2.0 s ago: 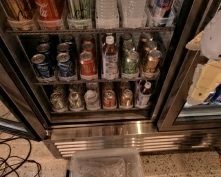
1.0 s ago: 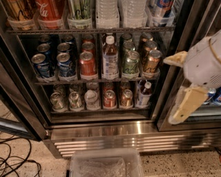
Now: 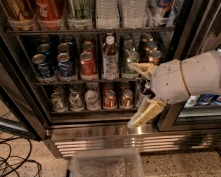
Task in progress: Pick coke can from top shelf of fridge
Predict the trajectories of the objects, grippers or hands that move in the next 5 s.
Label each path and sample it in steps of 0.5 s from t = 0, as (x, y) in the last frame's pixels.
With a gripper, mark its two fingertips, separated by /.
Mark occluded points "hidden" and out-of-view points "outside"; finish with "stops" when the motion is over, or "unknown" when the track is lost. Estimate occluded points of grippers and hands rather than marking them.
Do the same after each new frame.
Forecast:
robot gripper: (129, 65)/(129, 126) (118, 63)/(110, 126) (105, 59)/(87, 125) (99, 54)/(72, 117) (100, 53)/(71, 115) (91, 41)/(58, 99) (83, 30)/(44, 83) (71, 24)/(30, 80) (54, 20)/(12, 81) (46, 19)/(6, 78) (26, 26)/(0, 81)

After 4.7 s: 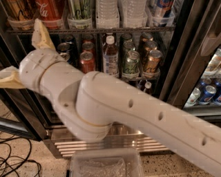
robot gripper: (37, 19)/(0, 79) (21, 29)/(0, 82) (28, 40)/(0, 85) (45, 50)/(0, 87) (50, 53)/(0, 88) (65, 43)/(12, 76) (64, 32)/(16, 65) (52, 24)/(15, 56) (49, 21)/(13, 47) (54, 17)/(16, 39) (58, 13)/(18, 30)

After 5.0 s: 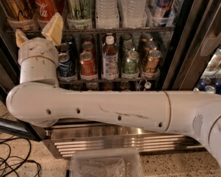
red Coca-Cola can: (49, 9) (49, 9) (49, 9) (49, 9) (49, 9) (49, 9) (49, 8) (47, 7) (46, 5) (44, 3) hidden
robot gripper: (58, 13)/(18, 30) (56, 12)/(20, 24) (53, 10)/(22, 19) (55, 5)/(25, 13) (57, 2)/(27, 9) (60, 0)/(29, 6) (61, 0)/(31, 4) (60, 0)/(32, 2) (57, 0)/(31, 2) (56, 0)/(31, 2) (50, 0)/(26, 1)

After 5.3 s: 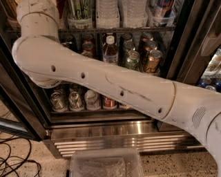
red Coca-Cola can: hidden hidden hidden (42, 11) (54, 26) (75, 34) (115, 28) (113, 26) (111, 26) (114, 24) (116, 22)
robot gripper: (45, 0)/(22, 0) (38, 0)/(15, 0) (44, 0)/(16, 4) (56, 4)/(25, 13) (67, 17)/(37, 28) (88, 24)/(59, 36) (129, 21)/(102, 31) (125, 19)/(98, 31) (124, 19)/(97, 31) (124, 15)/(99, 29) (124, 11)/(102, 26)

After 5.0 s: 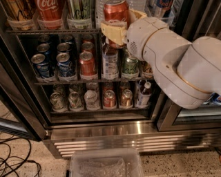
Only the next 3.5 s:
red Coca-Cola can: (116, 22) (103, 27) (90, 31) (81, 34) (78, 35) (77, 34) (78, 28) (75, 59)
robot gripper: (124, 11)/(102, 26) (109, 15)/(89, 31) (94, 19)/(76, 36) (83, 22)/(66, 39) (81, 23)/(63, 41) (78, 21)/(62, 40) (75, 15)/(65, 37) (72, 39)/(64, 81)

